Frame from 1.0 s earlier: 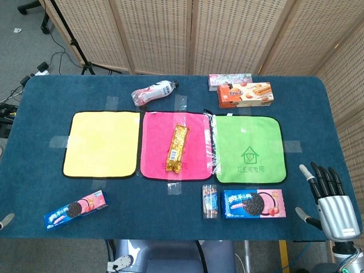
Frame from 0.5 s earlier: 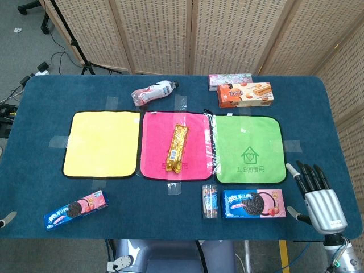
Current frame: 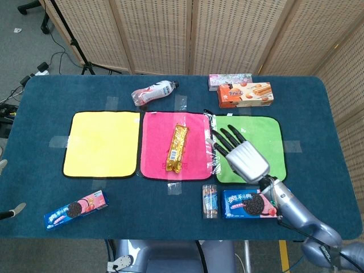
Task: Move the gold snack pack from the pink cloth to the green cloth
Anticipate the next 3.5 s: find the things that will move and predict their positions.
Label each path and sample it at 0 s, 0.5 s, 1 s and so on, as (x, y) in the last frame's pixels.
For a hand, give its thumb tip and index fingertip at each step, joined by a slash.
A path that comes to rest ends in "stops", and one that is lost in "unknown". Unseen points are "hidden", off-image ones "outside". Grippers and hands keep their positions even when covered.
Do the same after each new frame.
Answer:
gold snack pack: (177, 148) (177, 148) (177, 148) (178, 148) (210, 146) (236, 147) (245, 147) (245, 147)
left robot hand: (25, 204)/(6, 160) (25, 200)/(7, 158) (26, 197)/(9, 155) (26, 197)/(9, 155) (29, 200)/(13, 158) (34, 202)/(20, 160) stops
right robot hand: (221, 169)/(207, 139) (187, 164)/(173, 146) (166, 164)/(151, 152) (177, 156)/(164, 150) (210, 151)/(198, 145) (235, 154)/(224, 146) (244, 158)/(231, 142) (245, 163)/(228, 134)

